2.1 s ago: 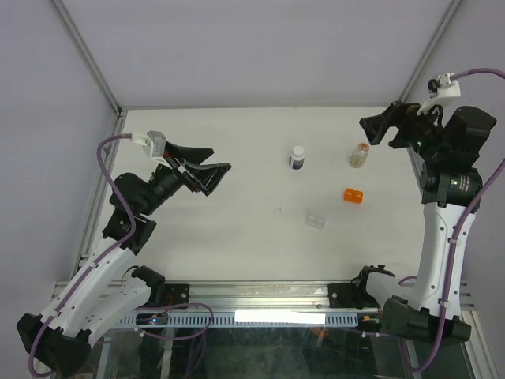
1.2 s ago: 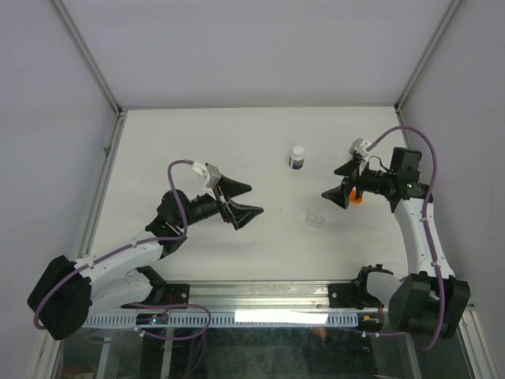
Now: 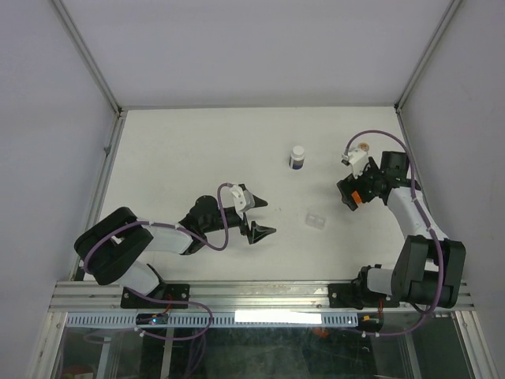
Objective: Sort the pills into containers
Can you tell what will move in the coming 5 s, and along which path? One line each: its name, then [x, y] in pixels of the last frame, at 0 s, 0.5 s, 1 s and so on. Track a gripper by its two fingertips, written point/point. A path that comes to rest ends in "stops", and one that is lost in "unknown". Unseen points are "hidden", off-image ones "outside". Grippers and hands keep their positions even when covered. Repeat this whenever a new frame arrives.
orange pill box: [353, 196] [353, 196] [353, 196] [354, 196] [355, 192] [356, 180] [357, 184] [355, 194] [354, 193] hidden hidden
robot's right gripper: [343, 200]/[362, 183] [361, 196]/[376, 177] [346, 198]/[351, 179] [346, 200]/[351, 185] [346, 198]/[350, 188] [349, 176]/[355, 167] [348, 184]/[356, 176] [345, 195]/[355, 186] [332, 204]/[341, 185] [317, 226]/[320, 205] [317, 222]/[318, 213]

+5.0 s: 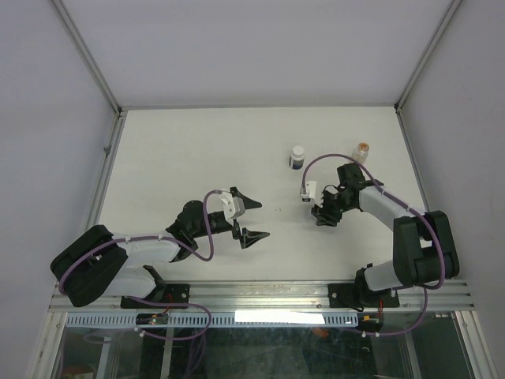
clear pill box: [316, 221] [311, 211] [302, 202] [298, 202] [296, 203] [296, 203] [296, 203] [295, 203] stops
robot's left gripper: [262, 205]/[270, 233] [268, 201]/[279, 218] [278, 198]/[289, 196] [290, 199]/[298, 196] [295, 199]/[297, 198] [294, 200]/[297, 198] [296, 201]/[298, 199] [295, 203]/[297, 202] [292, 204]/[295, 203] [292, 207]/[295, 207] [293, 208]/[295, 208]
robot's right gripper: [317, 222]/[318, 213] [310, 211]/[310, 199] [303, 205]/[303, 193] [299, 207]/[299, 195] [299, 209]/[300, 191] [301, 209]/[303, 189] [300, 208]/[300, 196] [300, 211]/[301, 199] [302, 208]/[305, 190] [305, 194]/[309, 182] [304, 194]/[311, 179]

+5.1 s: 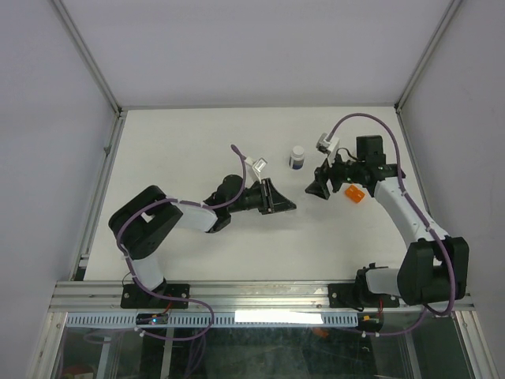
clear pill box: [295, 208] [296, 205] [296, 205] [298, 211] [300, 216] [301, 216] [302, 215] [302, 214] [302, 214] [300, 214] [297, 214]
robot's left gripper: [293, 206]/[295, 206] [294, 201]/[296, 201] [294, 200]/[296, 200] [276, 201]/[283, 202] [253, 199]/[264, 205] [250, 198]/[261, 206] [245, 192]/[254, 200] [270, 214]/[270, 214] [282, 219]/[282, 219] stops
robot's right gripper: [306, 190]/[314, 175] [301, 194]/[306, 187] [301, 191]/[301, 191] [302, 195]/[302, 195] [304, 205]/[305, 204] [306, 203]/[309, 202] [319, 188]/[323, 185] [317, 206]/[318, 206] [314, 214]/[315, 214] [310, 213]/[311, 213] [307, 213]/[308, 212]

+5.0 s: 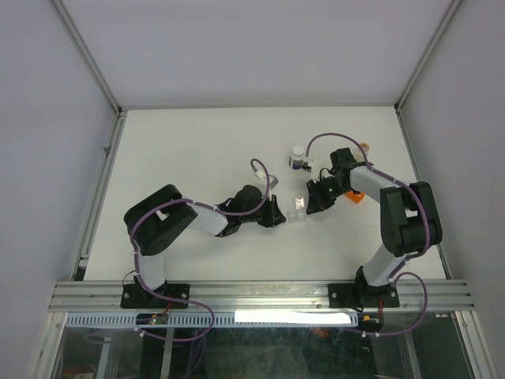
clear pill bottle with orange top: [359, 156] [359, 156] [359, 156] [359, 156] [359, 156] [358, 156] [347, 158] [318, 164] [304, 178] [290, 192] [288, 194]
robot's left gripper: [285, 220]/[286, 220] [286, 222]/[287, 223] [266, 208]/[278, 218] [252, 200]/[268, 219] [250, 201]/[266, 221] [249, 203]/[265, 222] [250, 201]/[265, 222] [259, 195]/[272, 221] [272, 183]/[288, 211] [278, 182]/[294, 206] [281, 185]/[294, 205]
robot's right gripper: [307, 212]/[307, 212] [306, 210]/[307, 209] [332, 176]/[350, 164] [357, 141]/[379, 134] [353, 148]/[367, 144] [358, 150]/[366, 148] [352, 146]/[361, 144] [321, 164]/[326, 159] [301, 185]/[303, 180] [295, 189]/[296, 184] [293, 191]/[294, 186]

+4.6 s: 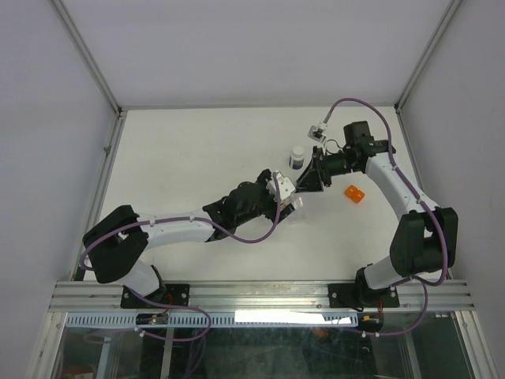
clear pill bottle with orange top: [288, 193] [288, 195] [284, 197] [279, 200] [276, 202] [274, 207] [272, 211] [271, 213] [271, 209] [272, 205] [274, 204]
robot's left gripper: [278, 185]/[292, 206] [283, 185]/[295, 204] [285, 191]/[293, 204] [279, 200]/[285, 213] [278, 201]/[285, 213] [276, 201]/[282, 214] [275, 204]/[279, 215] [274, 218]/[276, 229] [274, 210]/[277, 223] [274, 204]/[280, 218] [273, 202]/[280, 215]
robot's right gripper: [294, 190]/[295, 184] [292, 191]/[293, 186] [292, 193]/[293, 186] [289, 196]/[290, 186] [280, 202]/[282, 194] [281, 201]/[282, 195] [280, 203]/[280, 197] [279, 217]/[276, 206] [286, 210]/[282, 188] [292, 210]/[289, 191] [292, 205]/[292, 191]

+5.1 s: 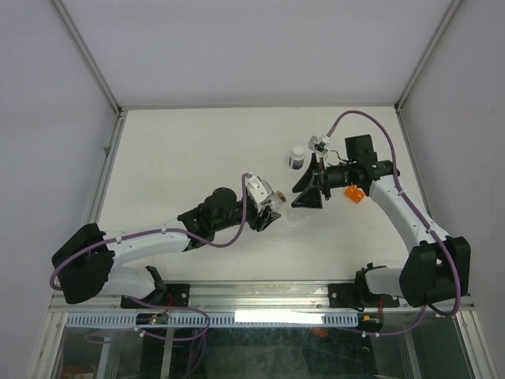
clear pill bottle with orange top: [274, 203] [276, 206] [277, 208] [278, 213] [283, 222] [282, 223] [280, 214] [279, 207] [280, 207] [279, 215] [283, 222]
robot's left gripper: [272, 202]/[280, 214] [274, 200]/[282, 213] [275, 203]/[282, 216] [276, 208]/[282, 221] [284, 225]/[286, 239] [283, 225]/[285, 239] [280, 213]/[285, 228] [275, 205]/[282, 218] [276, 203]/[284, 216] [278, 209]/[284, 223] [283, 225]/[285, 238]
robot's right gripper: [292, 204]/[292, 190] [283, 205]/[285, 196] [281, 205]/[283, 200] [283, 211]/[283, 205] [291, 227]/[289, 216] [297, 231]/[291, 204] [296, 211]/[295, 193] [291, 203]/[294, 192] [282, 205]/[285, 198] [284, 210]/[285, 204] [291, 231]/[285, 212]

